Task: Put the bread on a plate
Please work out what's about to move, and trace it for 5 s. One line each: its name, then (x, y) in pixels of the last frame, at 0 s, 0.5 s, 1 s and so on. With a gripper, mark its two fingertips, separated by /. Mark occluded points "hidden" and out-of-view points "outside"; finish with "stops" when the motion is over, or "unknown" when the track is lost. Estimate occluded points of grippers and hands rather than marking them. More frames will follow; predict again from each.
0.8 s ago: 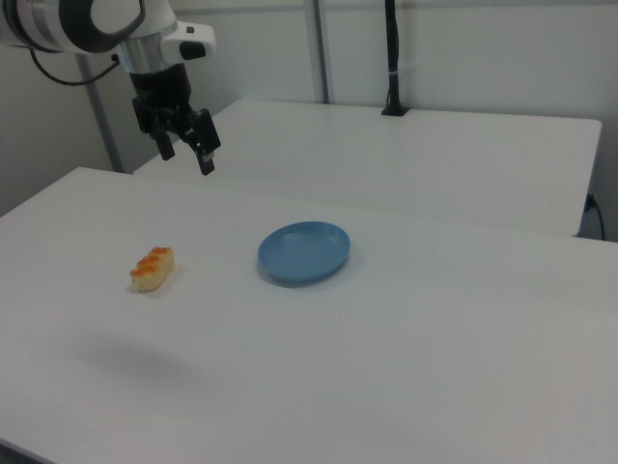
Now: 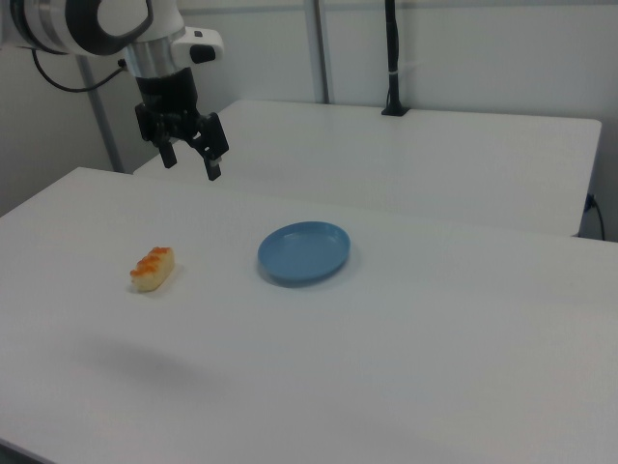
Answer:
toasted bread roll: (153, 269) (153, 269) (153, 269) (153, 269) (153, 269) (153, 269) (153, 269) (153, 268) (153, 267) (177, 242) (208, 217)
gripper: (213, 177)/(173, 167) (213, 177)/(173, 167) (200, 175)/(159, 166) (177, 185)/(135, 176) (154, 213)/(117, 202) (148, 247)/(114, 237) (157, 260)/(127, 252) (163, 269)/(132, 262) (156, 277)/(140, 274) (165, 249)/(154, 246) (212, 220)/(200, 218)

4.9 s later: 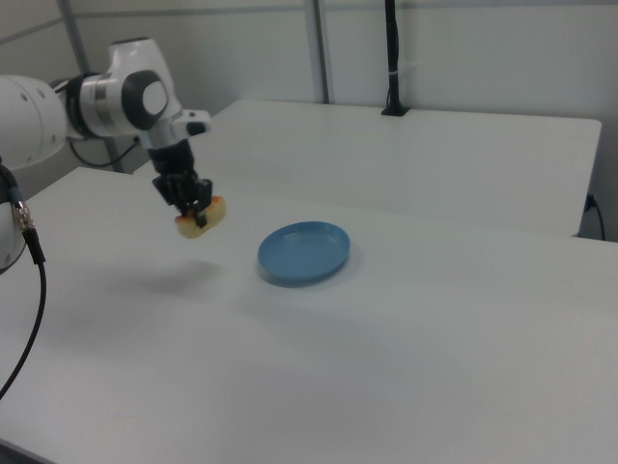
toasted bread roll: (201, 217) (235, 219) (268, 221) (295, 227) (295, 246) stops
gripper: (202, 225)/(190, 224) (247, 205)/(235, 202) (282, 210)/(270, 206) (298, 237)/(287, 234) (297, 257)/(284, 253) (309, 241)/(278, 232) (275, 191)/(244, 182) (205, 145)/(173, 135) (197, 147)/(162, 138) (203, 157)/(168, 147) (225, 159)/(184, 154)

